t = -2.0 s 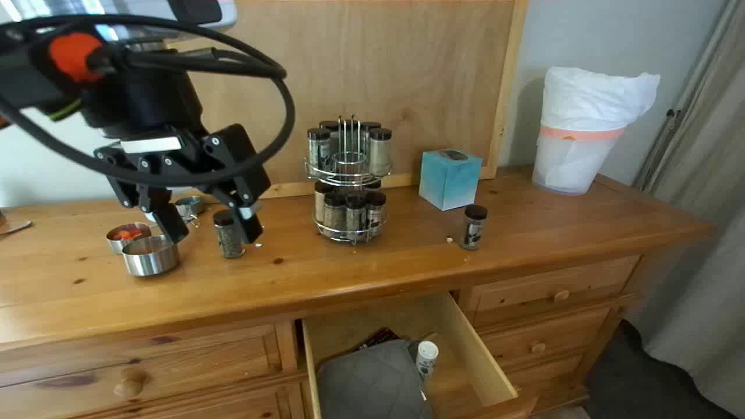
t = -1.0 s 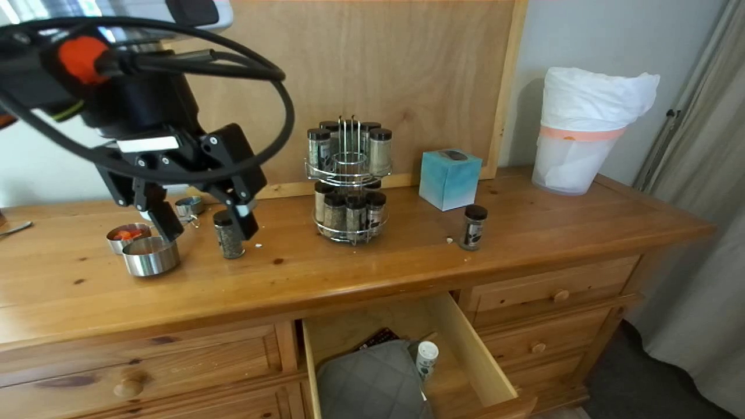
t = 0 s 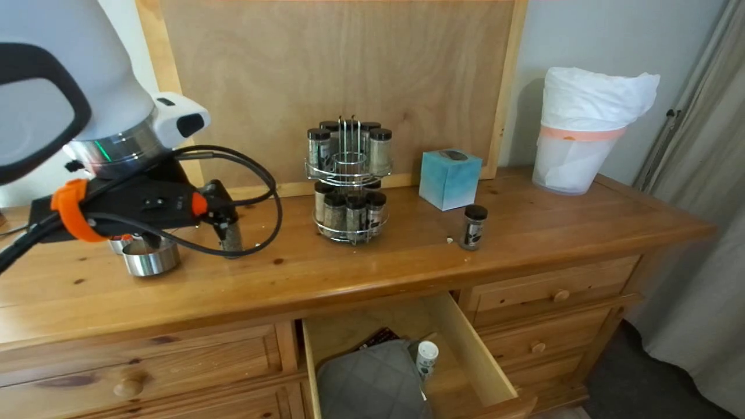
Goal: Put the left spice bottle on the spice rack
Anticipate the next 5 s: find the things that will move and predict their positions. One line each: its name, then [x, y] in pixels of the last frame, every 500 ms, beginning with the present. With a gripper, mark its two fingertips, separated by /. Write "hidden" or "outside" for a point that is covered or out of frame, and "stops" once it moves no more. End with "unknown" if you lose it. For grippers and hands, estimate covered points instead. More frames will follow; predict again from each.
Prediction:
gripper: [222, 235]/[162, 244] [227, 238]/[170, 246] [228, 238]/[170, 246] [228, 238]/[173, 241] [231, 229]/[179, 228] [237, 233]/[188, 231] [238, 223]/[190, 222] [244, 227]/[198, 226] [255, 236]/[211, 234] [255, 248]/[212, 245] [252, 250]/[209, 248]

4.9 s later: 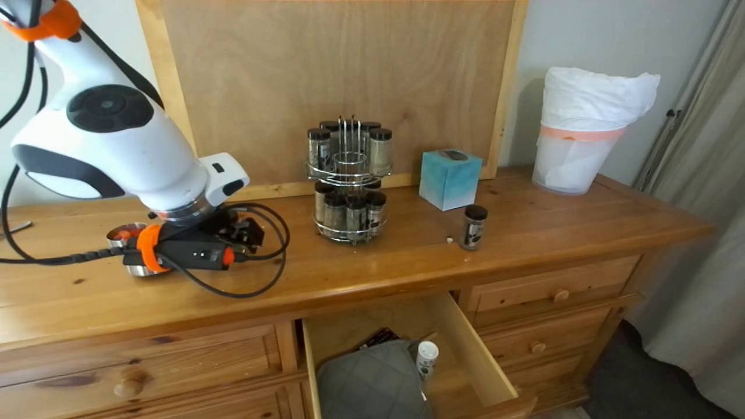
glass spice bottle with dark lid: hidden [229, 234] [229, 232] [229, 230] [228, 215] [226, 205] [231, 210] [237, 205] [256, 203] [283, 194] [299, 173]
gripper: [253, 250]/[210, 248] [248, 243]/[205, 242] [248, 237]/[206, 237] [239, 239]/[217, 240] [240, 220]/[218, 221] [236, 215]/[212, 214] [254, 213]/[229, 211] [255, 211]/[230, 208] [267, 211]/[242, 209] [302, 205]/[277, 206] [315, 162]/[290, 164]

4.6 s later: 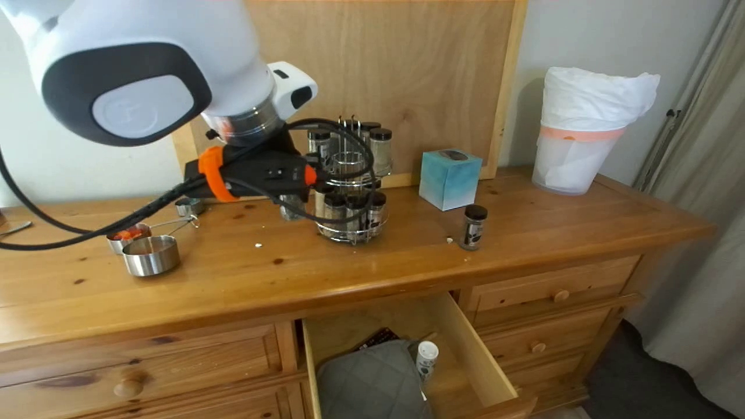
glass spice bottle with dark lid: [289, 192] [302, 169] [314, 145] [327, 128] [341, 132] [353, 139] [356, 146] stops
gripper: [305, 198]/[280, 199] [317, 155]/[292, 157] [326, 143]/[300, 144] [345, 131]/[317, 132] [357, 135]/[330, 136] [369, 144]/[344, 145] [366, 151]/[342, 152] stops

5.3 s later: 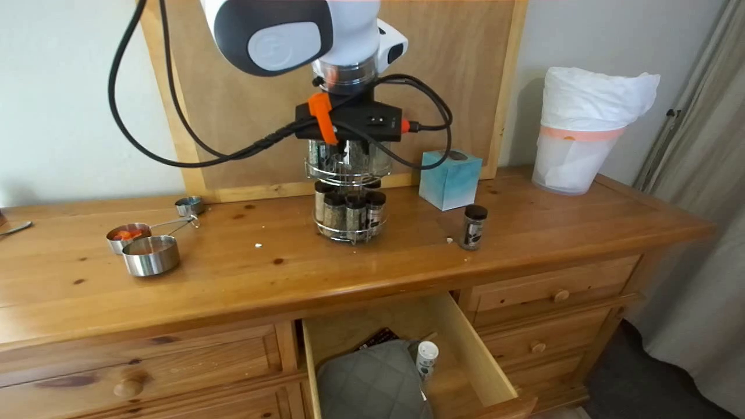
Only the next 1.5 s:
glass spice bottle with dark lid: [359, 145] [350, 163] stops
gripper: [366, 152]/[343, 152] [360, 169]/[337, 168] [365, 172]/[332, 171] [375, 180]/[328, 182]

